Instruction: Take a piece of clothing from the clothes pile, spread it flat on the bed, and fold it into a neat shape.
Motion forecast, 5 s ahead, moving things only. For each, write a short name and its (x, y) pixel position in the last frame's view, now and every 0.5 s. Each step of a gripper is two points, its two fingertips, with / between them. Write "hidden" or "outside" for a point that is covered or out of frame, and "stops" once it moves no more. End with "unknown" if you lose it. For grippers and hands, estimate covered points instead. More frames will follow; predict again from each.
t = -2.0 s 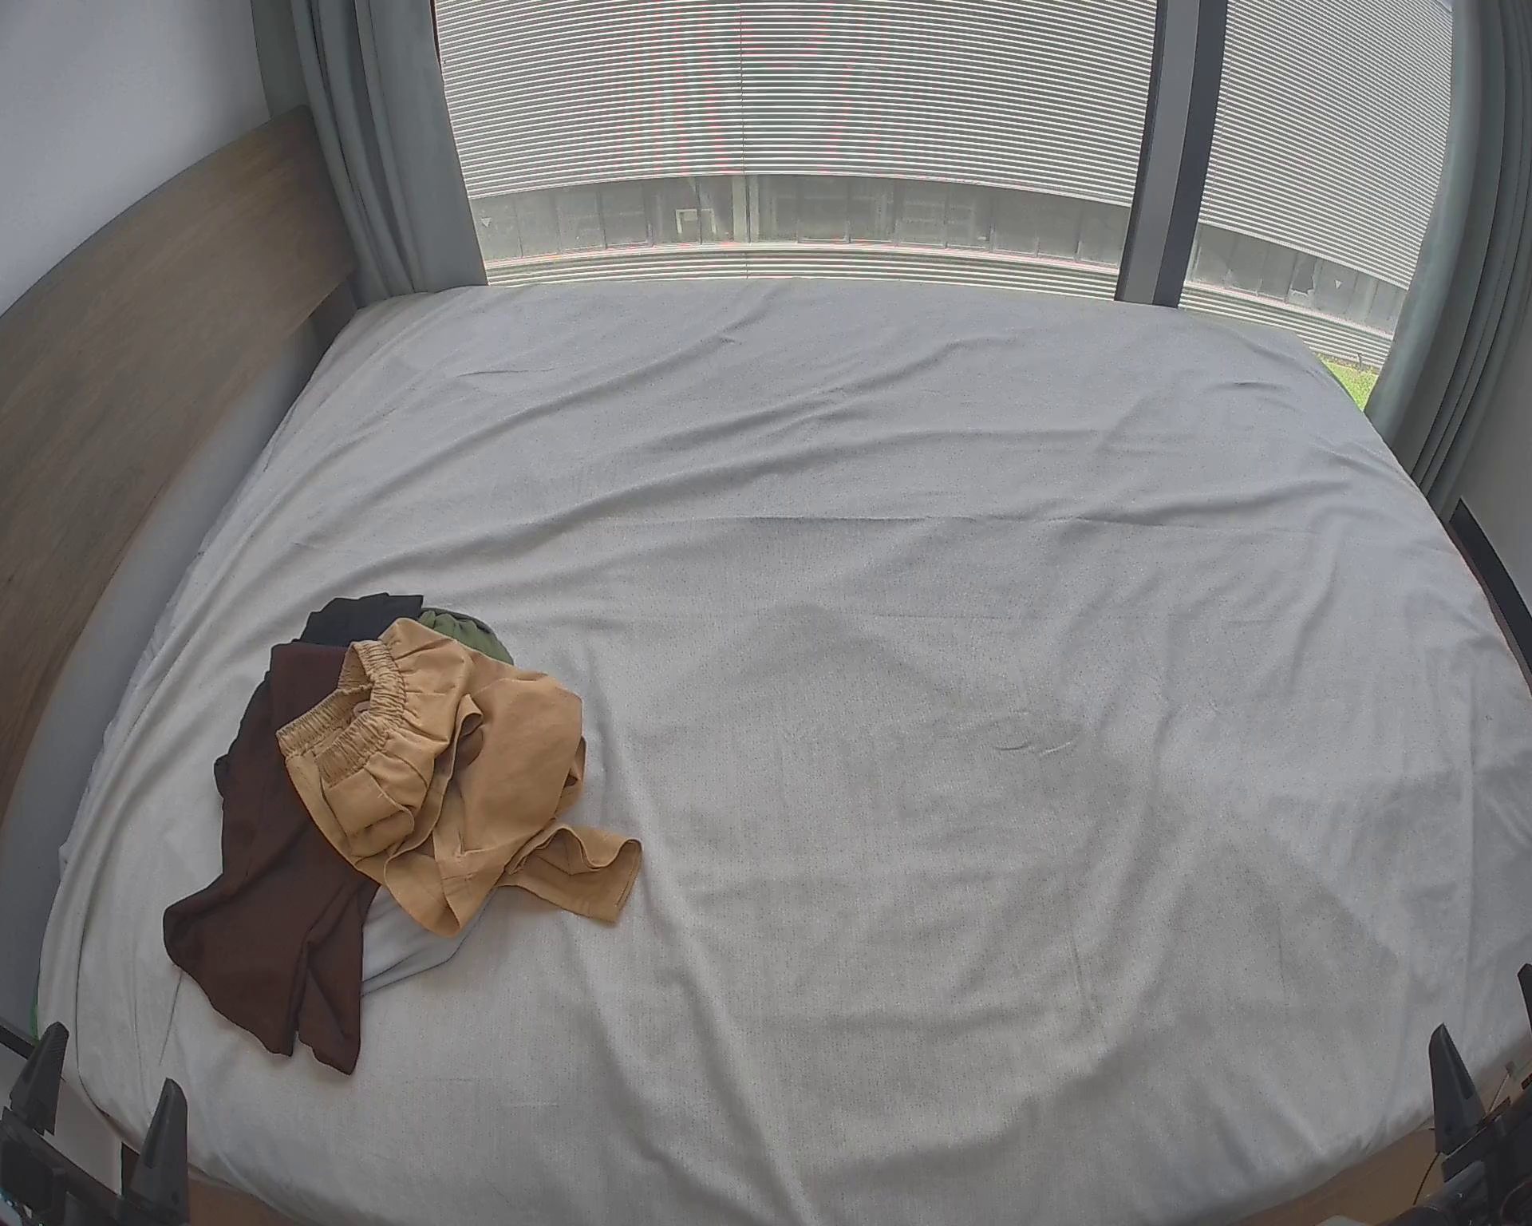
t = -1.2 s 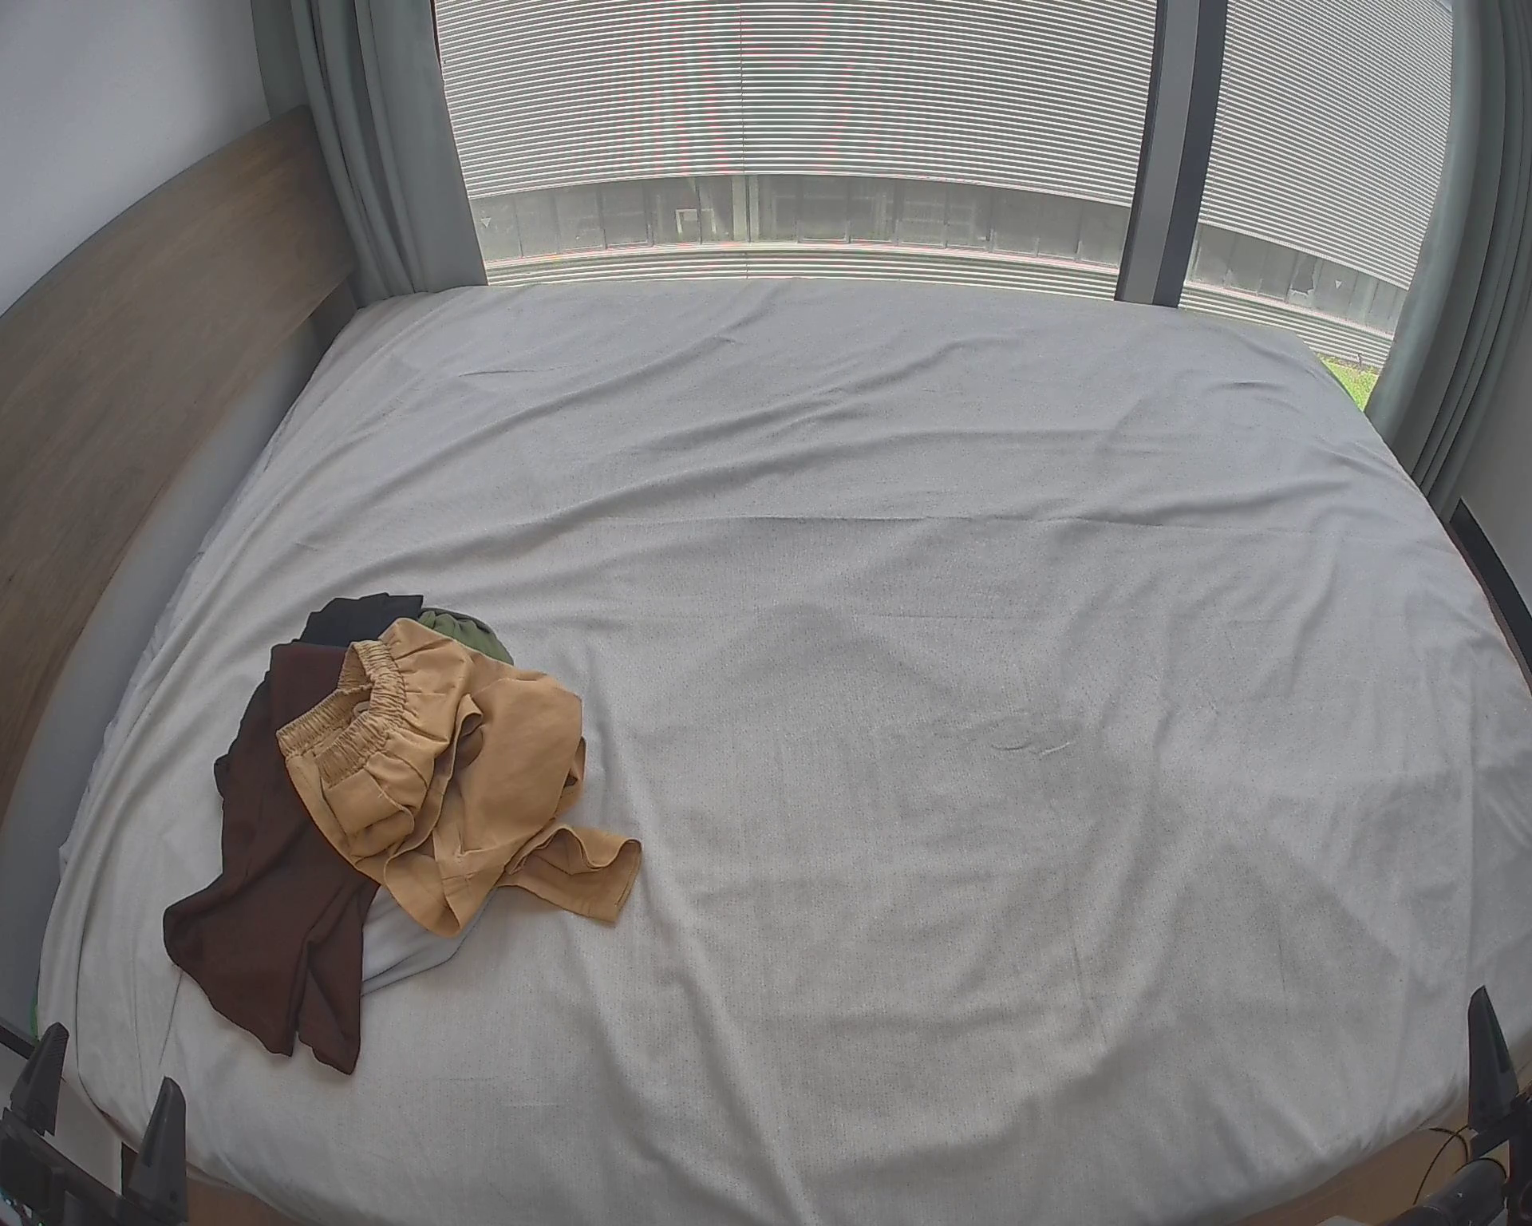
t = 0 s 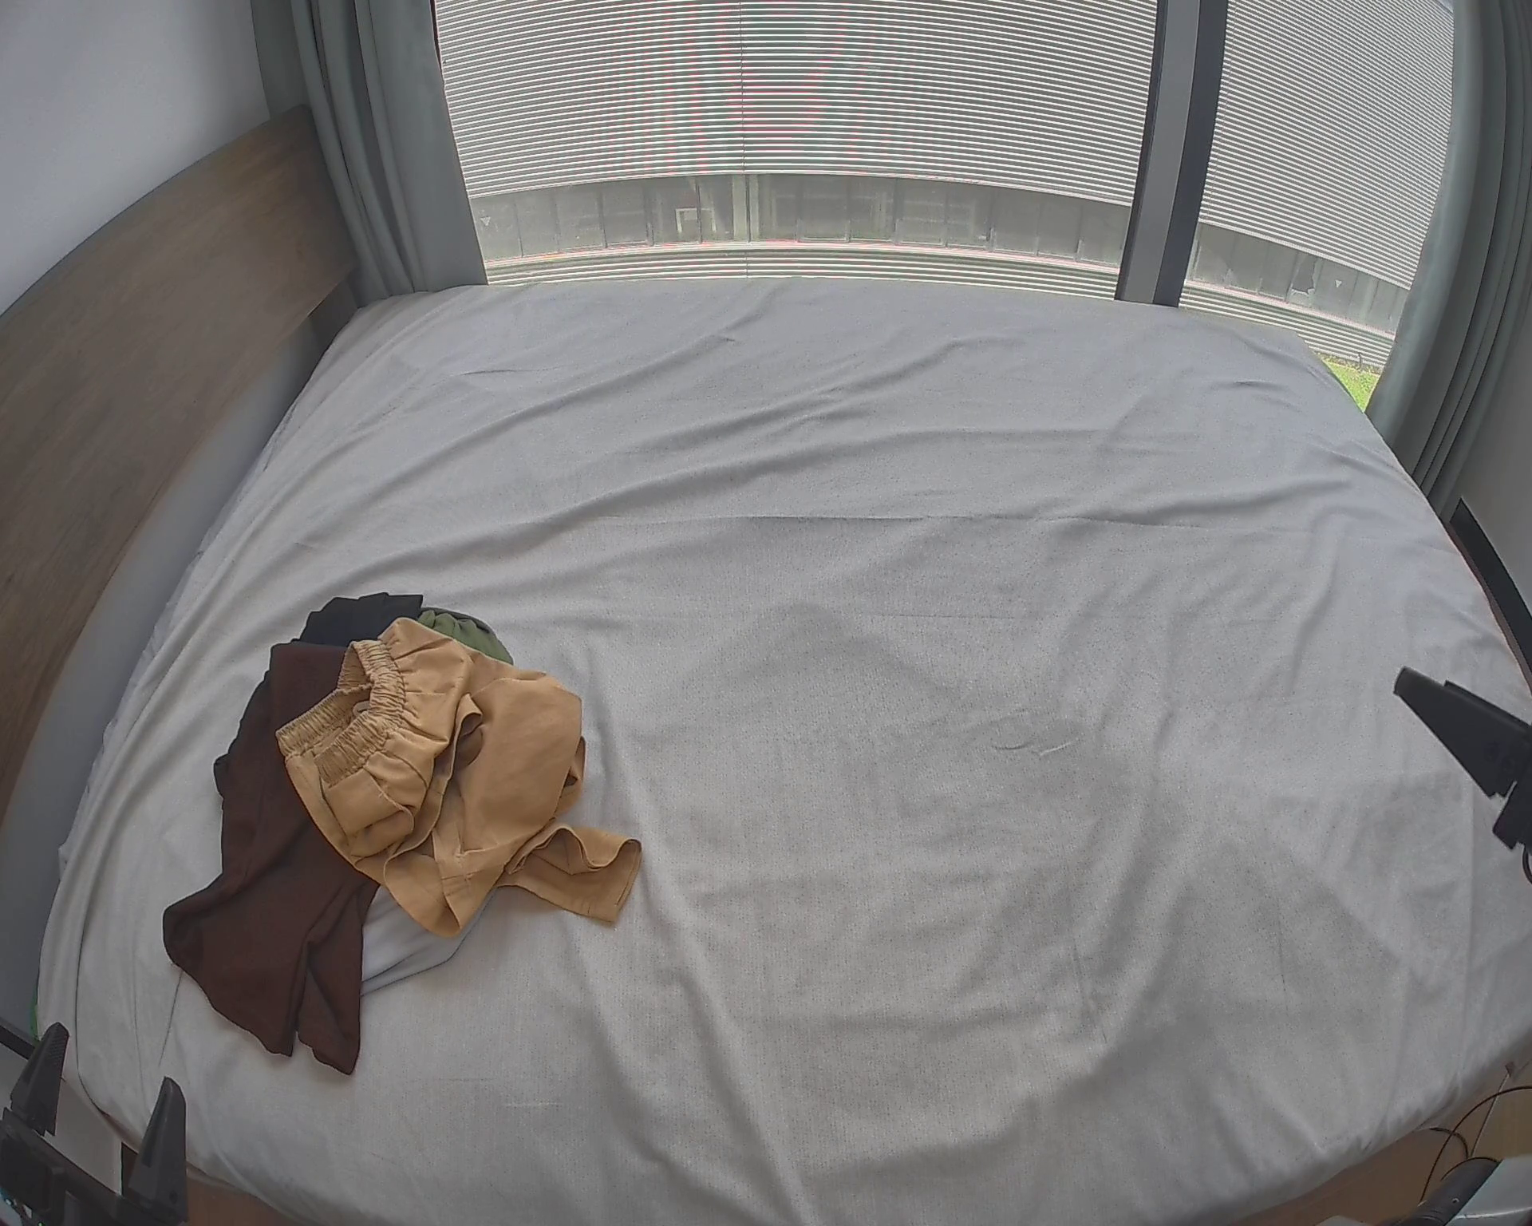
robot's right gripper: (1412, 667)/(1453, 681) (1280, 609)/(1341, 638) (1135, 642)/(1211, 673) (990, 668)/(1077, 694) (871, 720)/(964, 744) (762, 791)/(859, 806) (643, 852)/(745, 861) (581, 875)/(687, 889) (547, 897)/(653, 907) (547, 902)/(651, 917) (539, 896)/(640, 914)

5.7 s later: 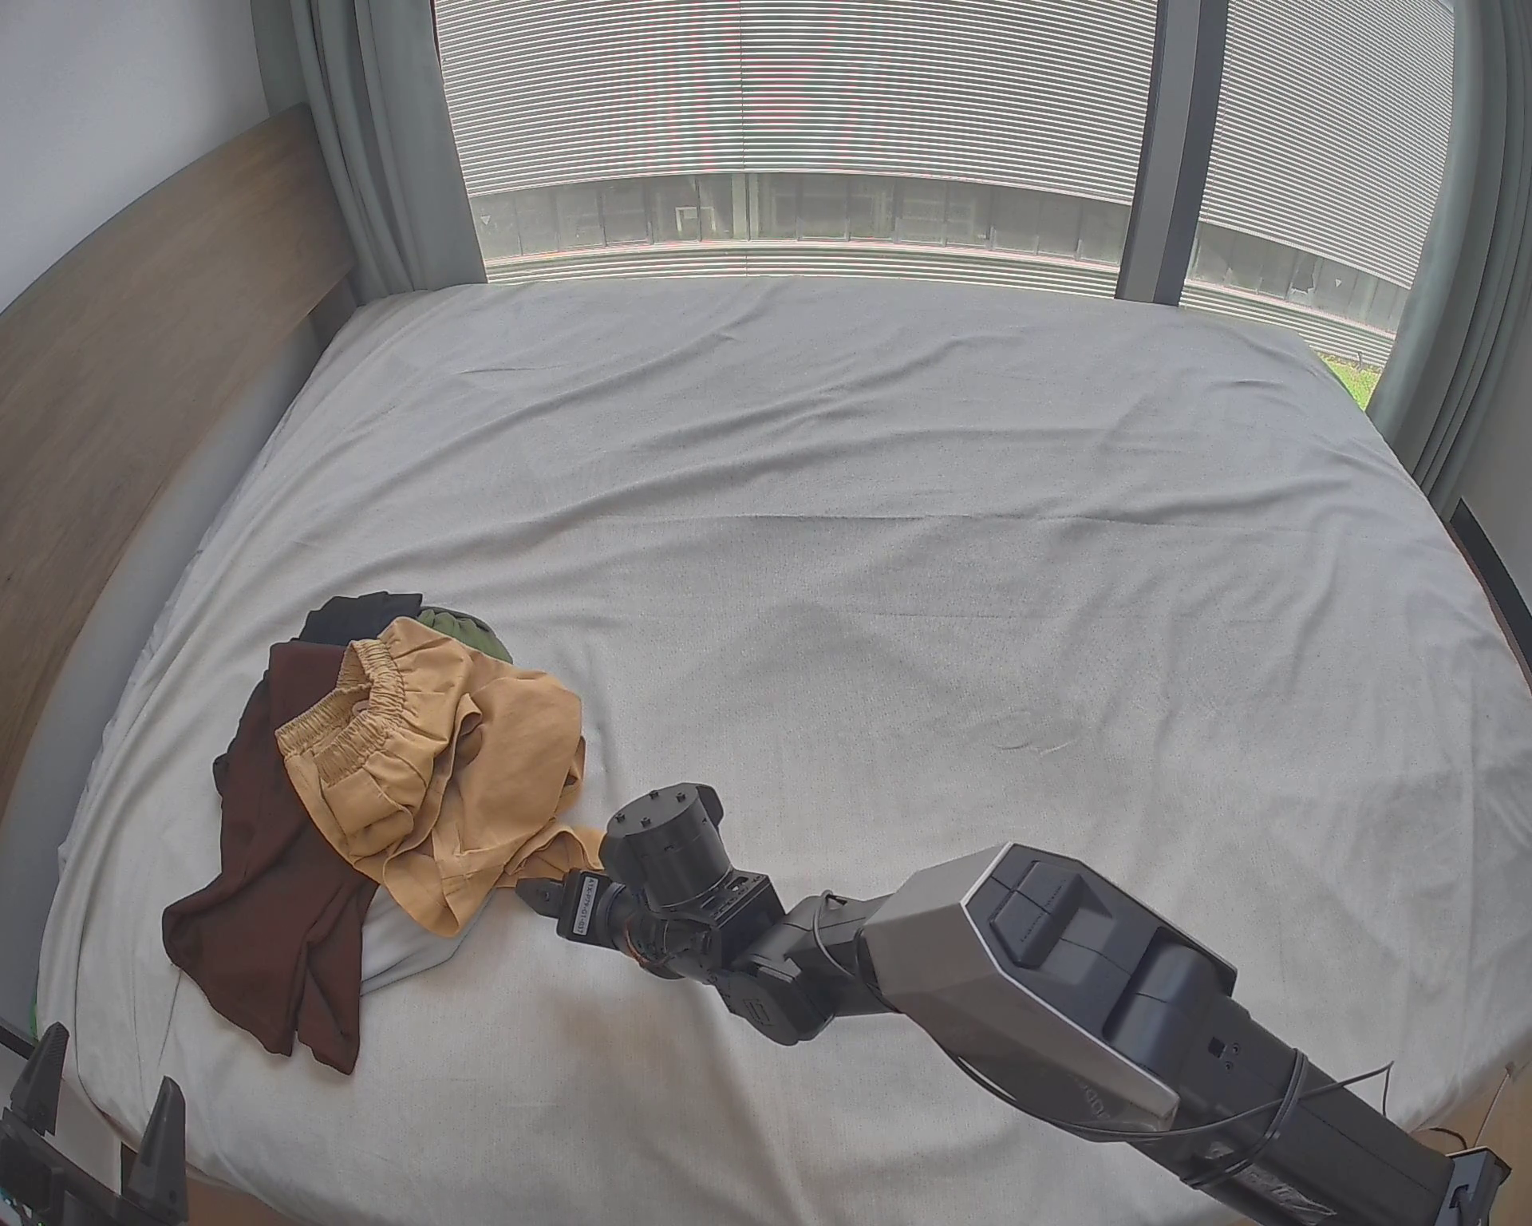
tan shorts: (448, 773) (448, 773) (448, 773) (450, 775) (452, 776) (455, 776) (457, 773) (455, 771) (462, 778) (469, 785) (507, 803)
robot's right gripper: (525, 876)/(624, 899) (533, 888)/(631, 912) (592, 918)/(598, 919) (595, 918)/(605, 920) (583, 909)/(670, 931) (664, 928)/(668, 929) (677, 906)/(682, 908) (656, 843)/(661, 844) (680, 871)/(685, 872) (702, 904)/(707, 905) (750, 952)/(755, 953)

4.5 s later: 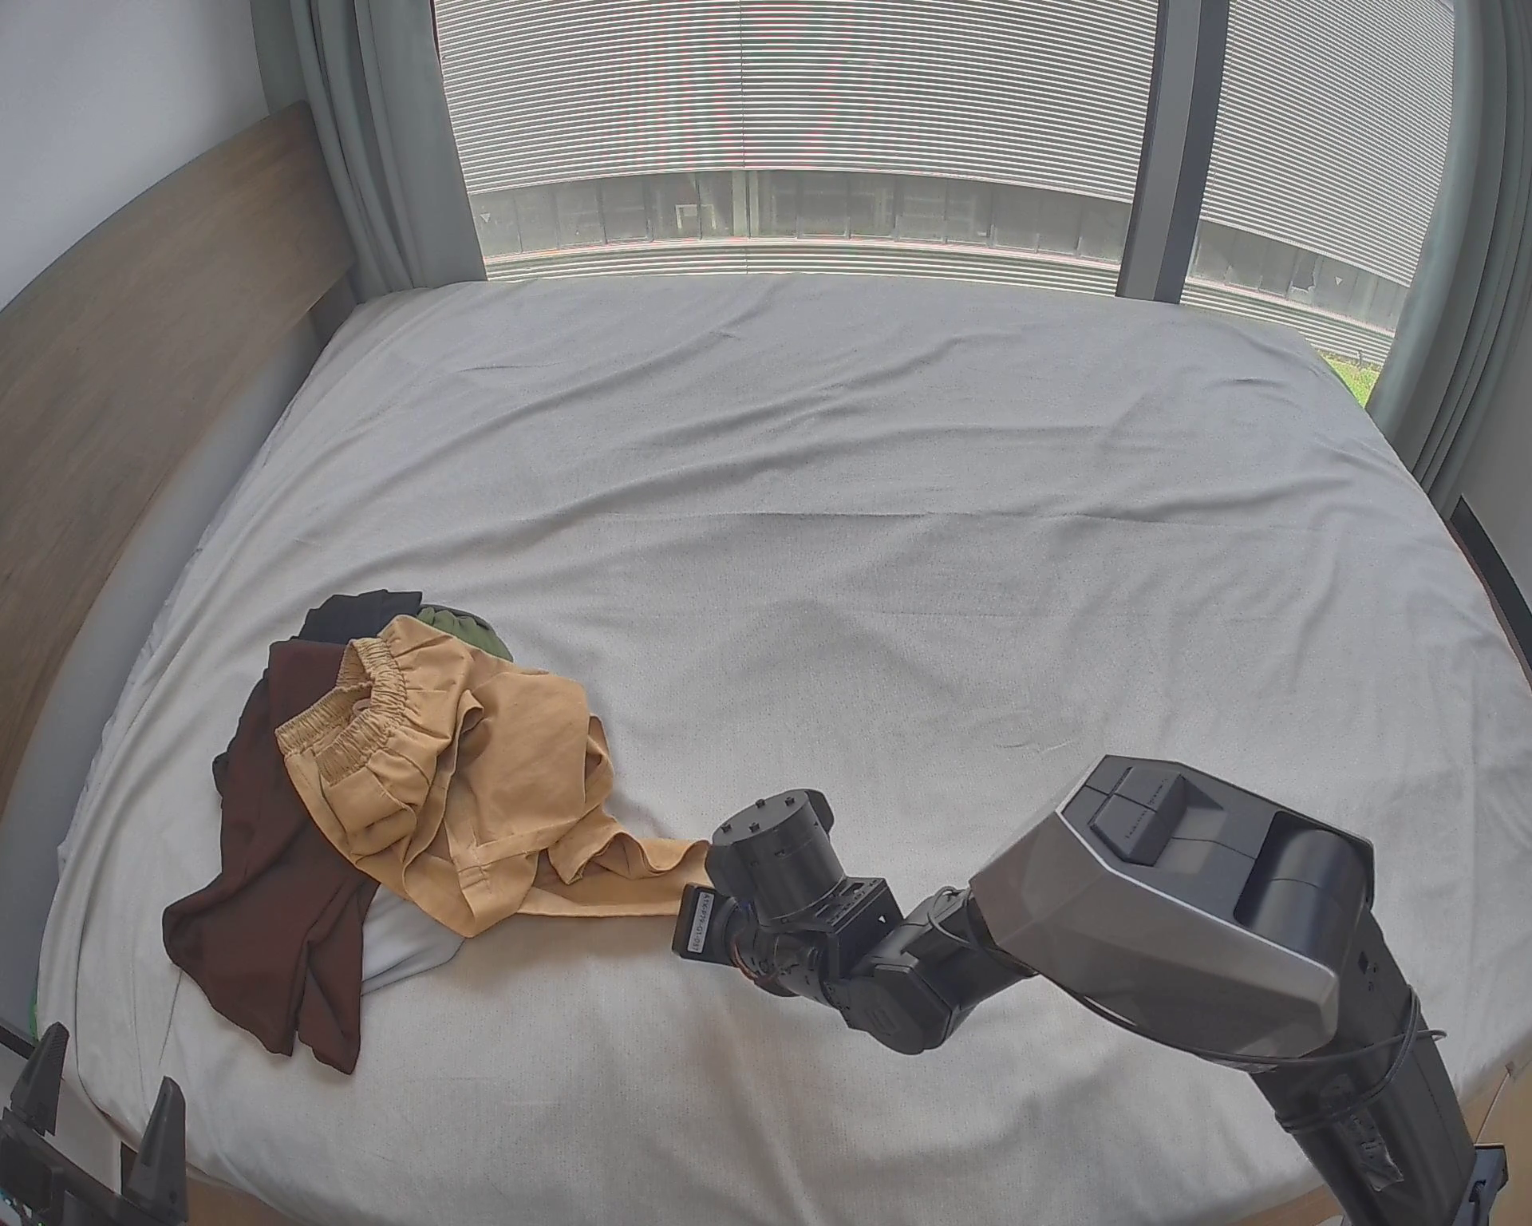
tan shorts: (469, 785) (507, 803) (555, 828) (610, 858) (669, 882) (721, 901) (755, 914) (773, 919) stops
robot's right gripper: (702, 904)/(707, 905) (750, 952)/(755, 953) (820, 975)/(825, 975) (890, 987)/(894, 987) (969, 986)/(974, 987) (1039, 991)/(1043, 991) (1075, 1003)/(1079, 1003) (1089, 1013)/(1094, 1013) (1095, 1016)/(1099, 1016) (1071, 1018)/(1143, 1018) (1032, 902)/(1123, 896)

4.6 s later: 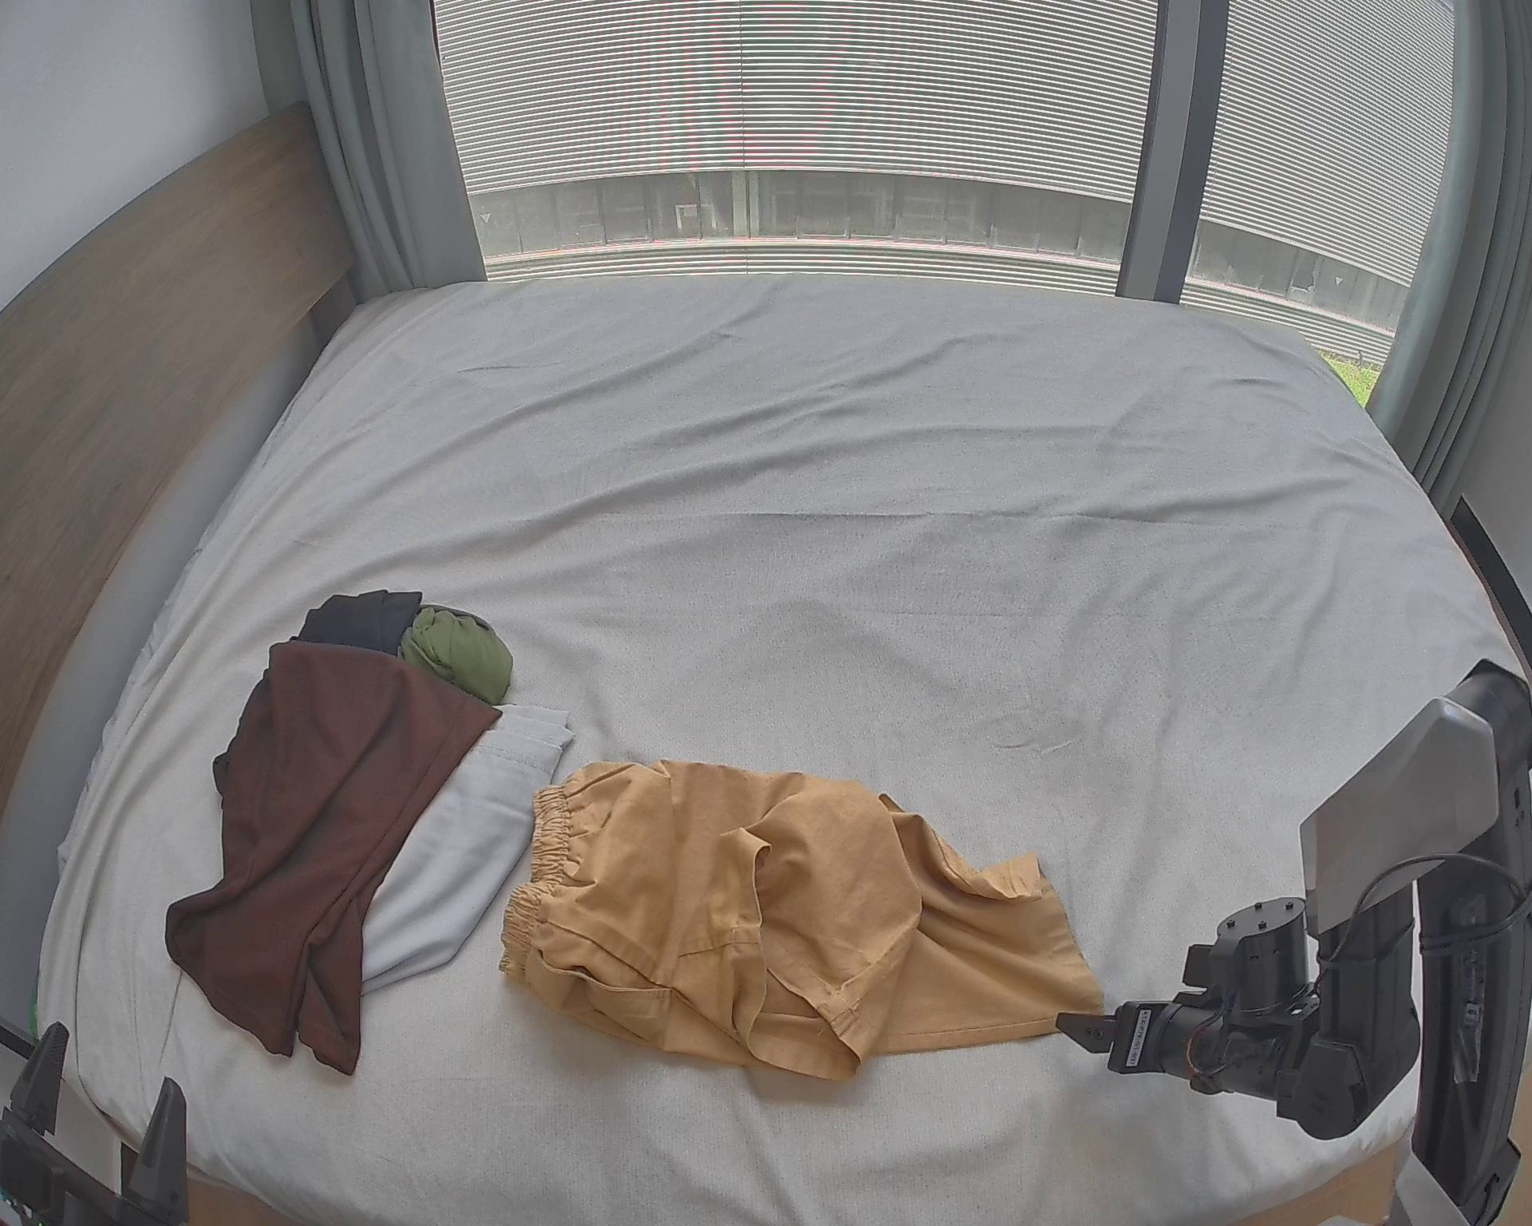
robot's left gripper: (63, 1025)/(169, 1081) (50, 1010)/(153, 1070) (35, 820)/(69, 880) (286, 734)/(365, 751) (346, 803)/(423, 805) (399, 843)/(467, 838) (440, 853)/(505, 845) (485, 889)/(545, 868) (516, 906)/(579, 891) (535, 927)/(598, 921) (558, 930)/(619, 932)
robot's right gripper: (1065, 1014)/(1153, 1014) (1010, 874)/(1102, 863) (936, 826)/(1019, 794) (920, 846)/(999, 809) (913, 869)/(994, 834) (910, 885)/(992, 852) stops

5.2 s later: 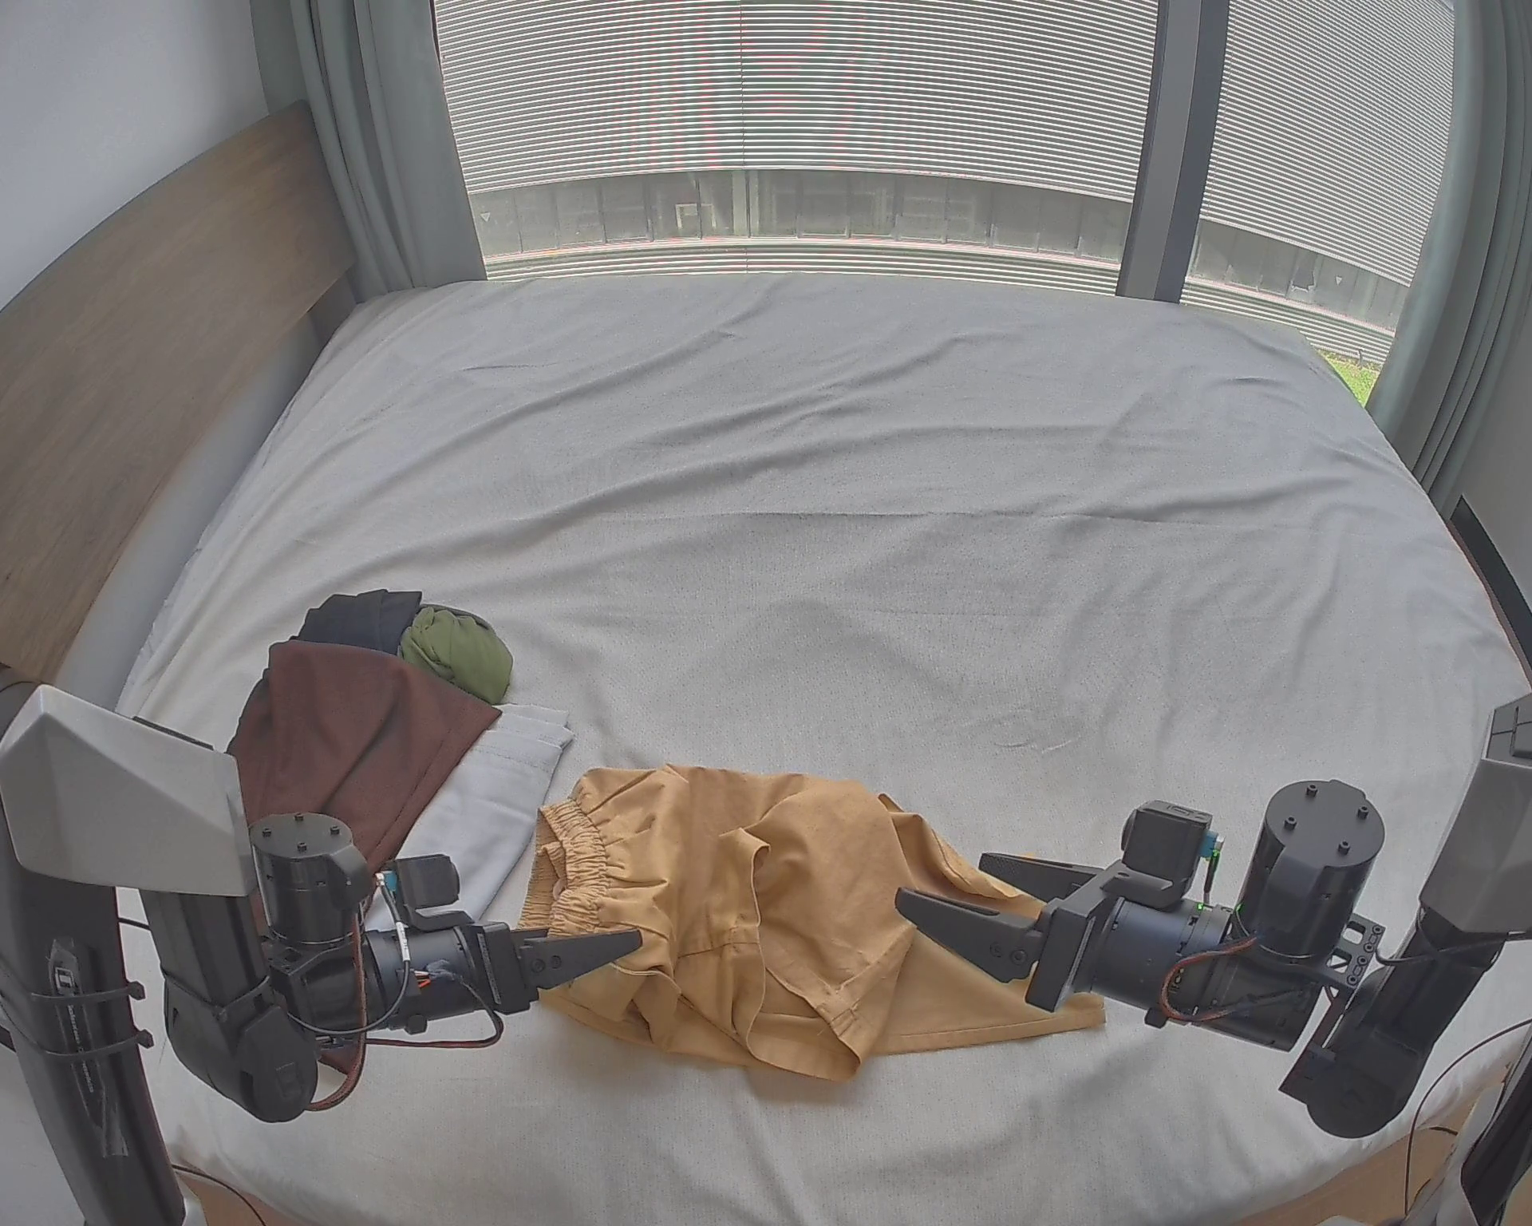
robot's left gripper: (572, 931)/(634, 936) (607, 924)/(670, 932) (626, 936)/(677, 944) (625, 930)/(629, 931) (589, 889)/(592, 890) (559, 862)/(562, 863) (539, 847)/(542, 847) stops
robot's right gripper: (905, 889)/(987, 855) (905, 892)/(987, 857) (904, 892)/(987, 858) (895, 902)/(979, 866) (804, 895)/(894, 860) (728, 871)/(823, 852) (719, 896)/(810, 886) (703, 919)/(794, 911) (668, 924)/(760, 918) (697, 922)/(722, 922) (745, 917)/(749, 917)

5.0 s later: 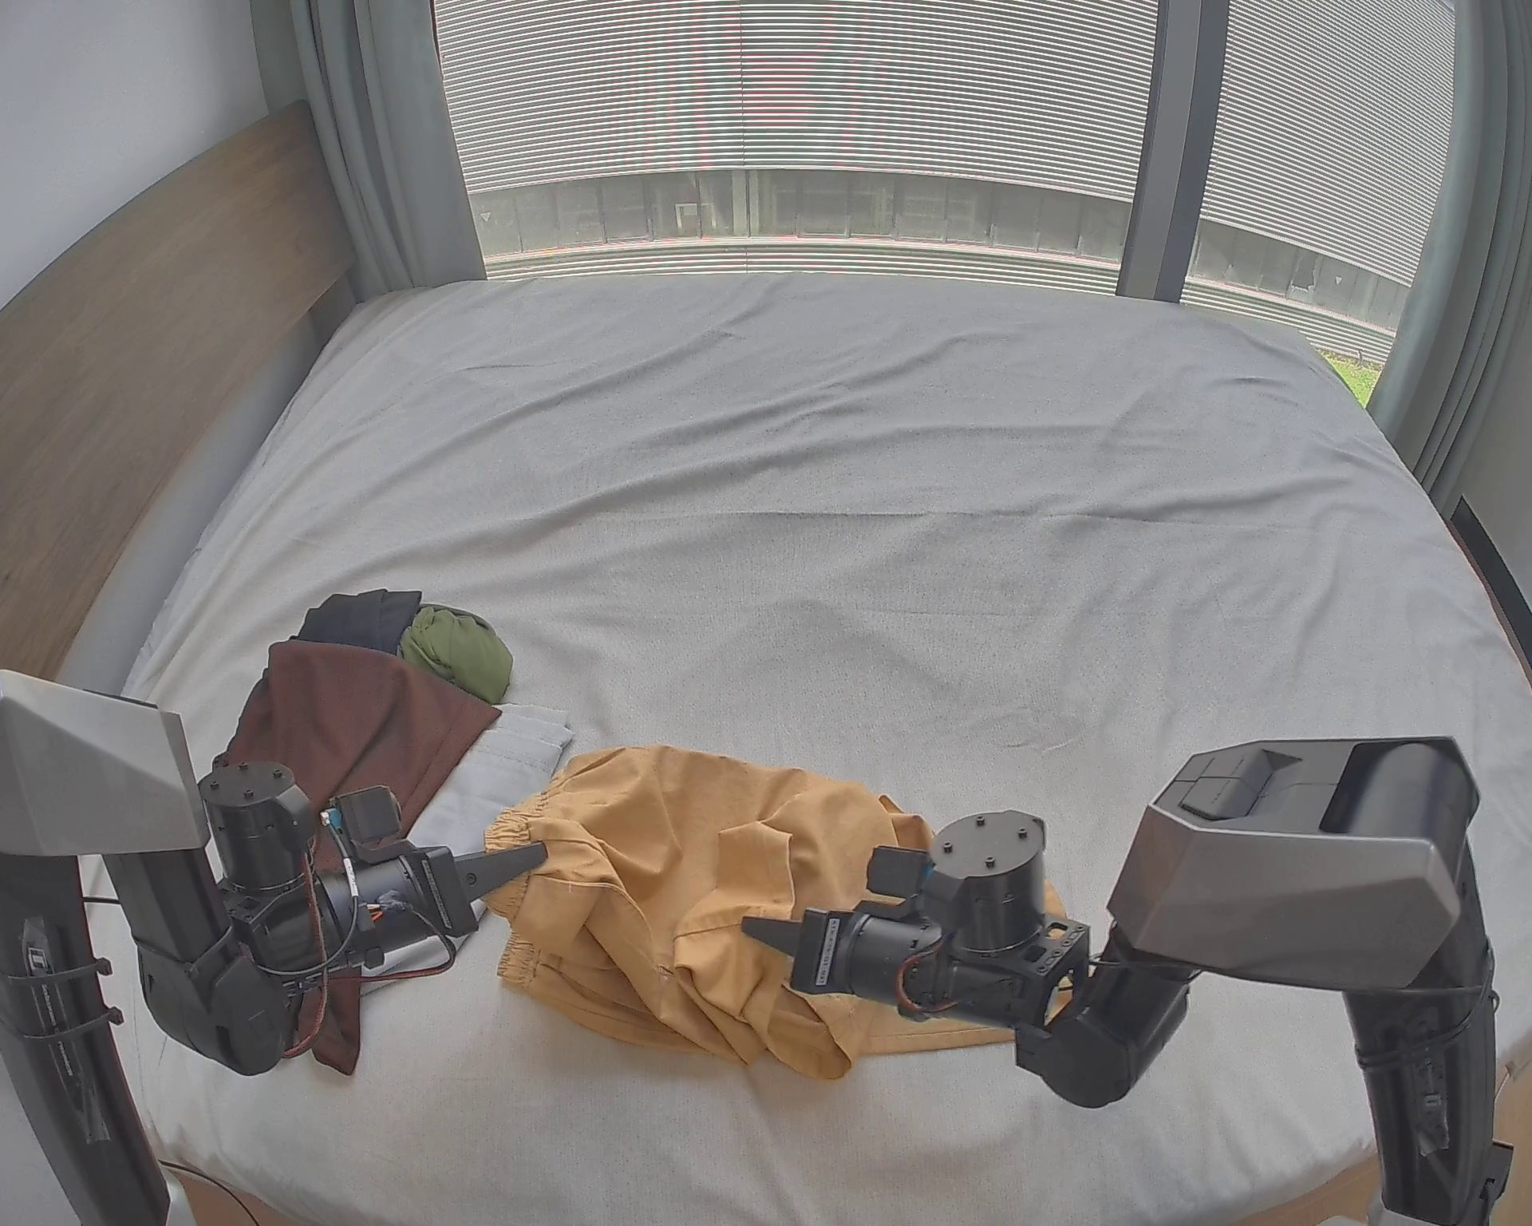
tan shorts: (771, 912) (773, 907) (775, 907) (775, 908) (774, 909) (773, 910) (771, 902) (769, 894) (766, 885) (763, 875) (764, 864)
robot's left gripper: (538, 848)/(541, 848) (541, 846)/(544, 846) (542, 841)/(545, 841) (545, 845)/(549, 845) (547, 850)/(550, 850) (548, 851)/(551, 851) (546, 841)/(550, 841) (523, 779)/(526, 780) (476, 744)/(479, 744) (475, 720)/(478, 719) (472, 703)/(474, 702)
robot's right gripper: (745, 917)/(749, 917) (894, 869)/(896, 870) (955, 900)/(957, 901) (941, 901)/(956, 908) (883, 925)/(929, 934) (867, 948)/(900, 945) (893, 947)/(895, 947) (952, 905)/(953, 904) (971, 882)/(973, 882) (986, 855)/(988, 854) (1008, 792)/(1009, 792)

